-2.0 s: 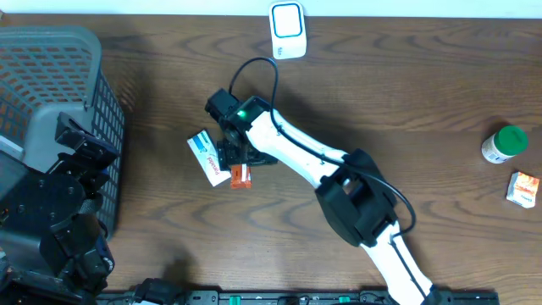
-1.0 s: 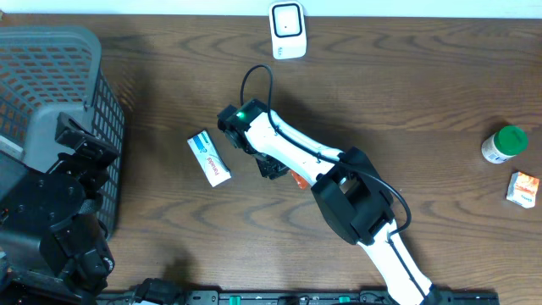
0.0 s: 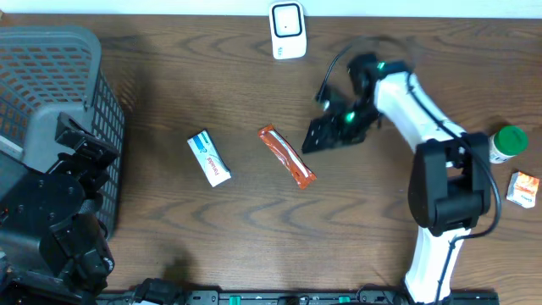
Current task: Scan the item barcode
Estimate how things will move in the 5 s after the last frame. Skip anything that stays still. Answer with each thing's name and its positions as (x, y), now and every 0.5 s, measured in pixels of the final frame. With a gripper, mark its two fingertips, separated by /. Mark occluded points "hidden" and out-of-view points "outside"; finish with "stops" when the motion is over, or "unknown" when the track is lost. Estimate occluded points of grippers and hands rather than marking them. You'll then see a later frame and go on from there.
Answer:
orange snack bar: (287, 157) (287, 157) (288, 156) (294, 159) (306, 169) (313, 174) (313, 173) (313, 172) (312, 155) (310, 150) (308, 173)
robot's right gripper: (304, 149)/(327, 146) (293, 166)/(315, 161) (288, 172)/(305, 164) (302, 170)/(302, 170) (317, 150)/(317, 150) (301, 172)/(333, 155) (314, 194)/(339, 186) (314, 193)/(331, 189) (323, 192)/(323, 192) (324, 180)/(324, 180) (323, 193)/(323, 193)

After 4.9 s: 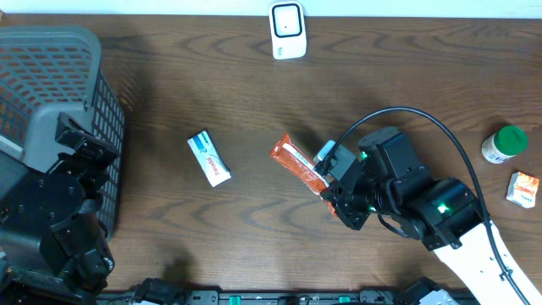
orange snack bar: (308, 175) (309, 167) (316, 97) (326, 19) (315, 32) (314, 39) (313, 39) (324, 39) (358, 41) (393, 42) (449, 75)
robot's right gripper: (323, 193)/(323, 193) (325, 185)/(325, 185) (326, 117)/(326, 117) (340, 12)/(340, 12) (331, 43)/(331, 43) (328, 48)/(328, 48) (324, 45)/(324, 45) (312, 49)/(312, 49) (300, 44)/(300, 44) (373, 8)/(373, 8) (464, 89)/(464, 89)

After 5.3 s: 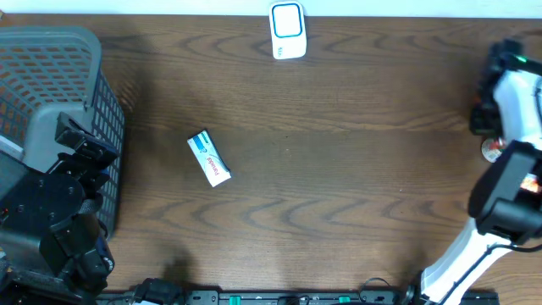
orange snack bar: (503, 124) (478, 140) stops
white and blue Panadol box: (209, 158) (209, 158) (209, 158) (209, 158) (209, 158) hidden (265, 174) (265, 174) (264, 175) (262, 177) (256, 197)
robot's right gripper: (502, 137)/(502, 137) (471, 115)/(515, 131) (283, 101)/(320, 91) (204, 172)/(236, 150) (198, 180)/(229, 159) (224, 182)/(239, 173) (267, 181)/(283, 165) (248, 150)/(265, 143) (268, 132)/(268, 132) (259, 144)/(259, 144) (238, 191)/(238, 191)

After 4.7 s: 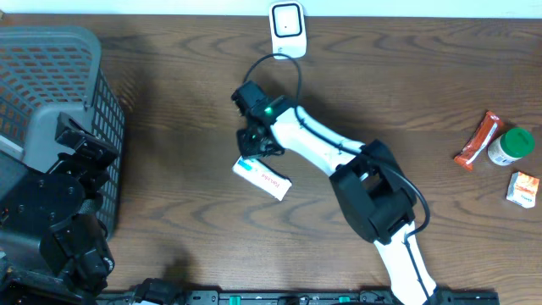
white and blue Panadol box: (262, 178) (271, 207) (293, 220) (296, 222) (302, 225) (306, 227) (305, 228) (305, 227) (305, 221) hidden (311, 186)
robot's right gripper: (249, 154)/(249, 154) (252, 217)/(252, 217) (287, 199)/(287, 199) (248, 215)/(248, 215) (269, 230)/(269, 230) (310, 250)/(310, 250) (325, 234)/(325, 234) (315, 250)/(315, 250) (316, 260)/(316, 260) (305, 238)/(305, 238) (301, 195)/(312, 191)

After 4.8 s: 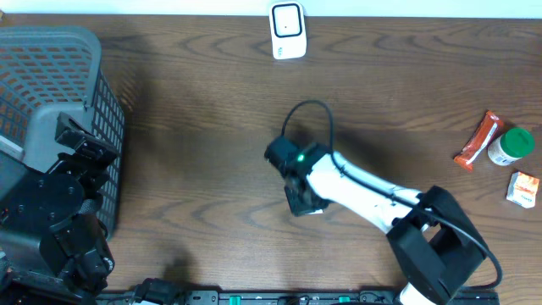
white and blue Panadol box: (311, 186) (311, 186) (311, 186) (314, 185) (319, 184) (321, 183) (321, 183) (321, 182) (318, 186) (309, 197) (286, 194)
robot's right gripper: (311, 204)/(311, 204) (264, 186)/(271, 183) (276, 200)/(276, 200) (304, 207)/(304, 207) (323, 198)/(323, 198) (301, 175)/(337, 161) (305, 174)/(337, 157) (307, 186)/(330, 172) (304, 183)/(315, 175) (298, 195)/(307, 190) (272, 189)/(280, 187)

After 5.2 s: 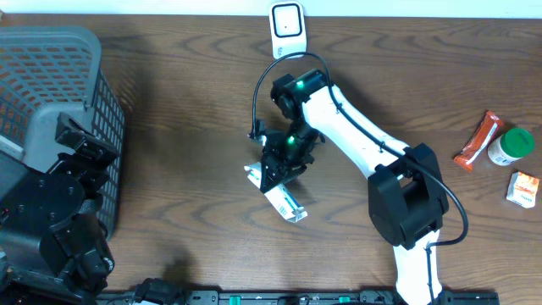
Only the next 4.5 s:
white and blue Panadol box: (276, 192) (268, 166) (275, 145) (285, 111) (290, 56) (272, 67) stops
robot's right gripper: (264, 189)/(271, 187) (262, 166)/(262, 165) (274, 137)/(274, 137) (282, 105)/(284, 104) (292, 51)/(295, 49) (310, 39)/(323, 34) (278, 77)/(304, 64) (252, 64)/(252, 64) (260, 55)/(260, 55) (258, 70)/(258, 70)

